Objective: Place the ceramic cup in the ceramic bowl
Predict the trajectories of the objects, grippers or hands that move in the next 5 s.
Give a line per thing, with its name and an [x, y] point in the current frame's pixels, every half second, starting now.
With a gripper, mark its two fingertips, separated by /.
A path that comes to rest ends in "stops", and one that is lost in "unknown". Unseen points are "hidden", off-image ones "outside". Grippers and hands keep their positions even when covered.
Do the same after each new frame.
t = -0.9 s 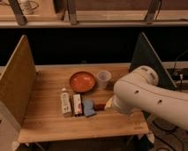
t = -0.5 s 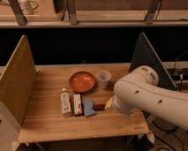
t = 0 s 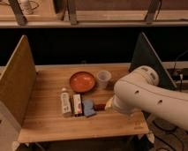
robot's right gripper: [108, 108]/[130, 116] [108, 108]/[130, 116] [108, 108]/[130, 116] [108, 98]/[129, 100] [110, 84]/[130, 84] [110, 79]/[128, 79] [109, 78]/[125, 78] [107, 76]/[122, 76] [107, 76]/[122, 76] [105, 74]/[120, 72] [102, 76]/[116, 76]

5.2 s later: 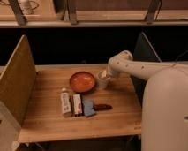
translucent white cup: [103, 79] [104, 74] [104, 68] [104, 63] [95, 66] [87, 69] [80, 72] [81, 75] [82, 76] [82, 77] [82, 78]
robot's right gripper: [102, 78]/[116, 78] [107, 79]/[111, 79] [112, 73]/[113, 73] [109, 62]/[110, 62] [100, 62]/[101, 61] [92, 69]/[93, 69] [86, 70]/[86, 70] [88, 73]/[89, 73] [87, 73]/[87, 73] [83, 75]/[90, 74] [82, 75]/[92, 74]

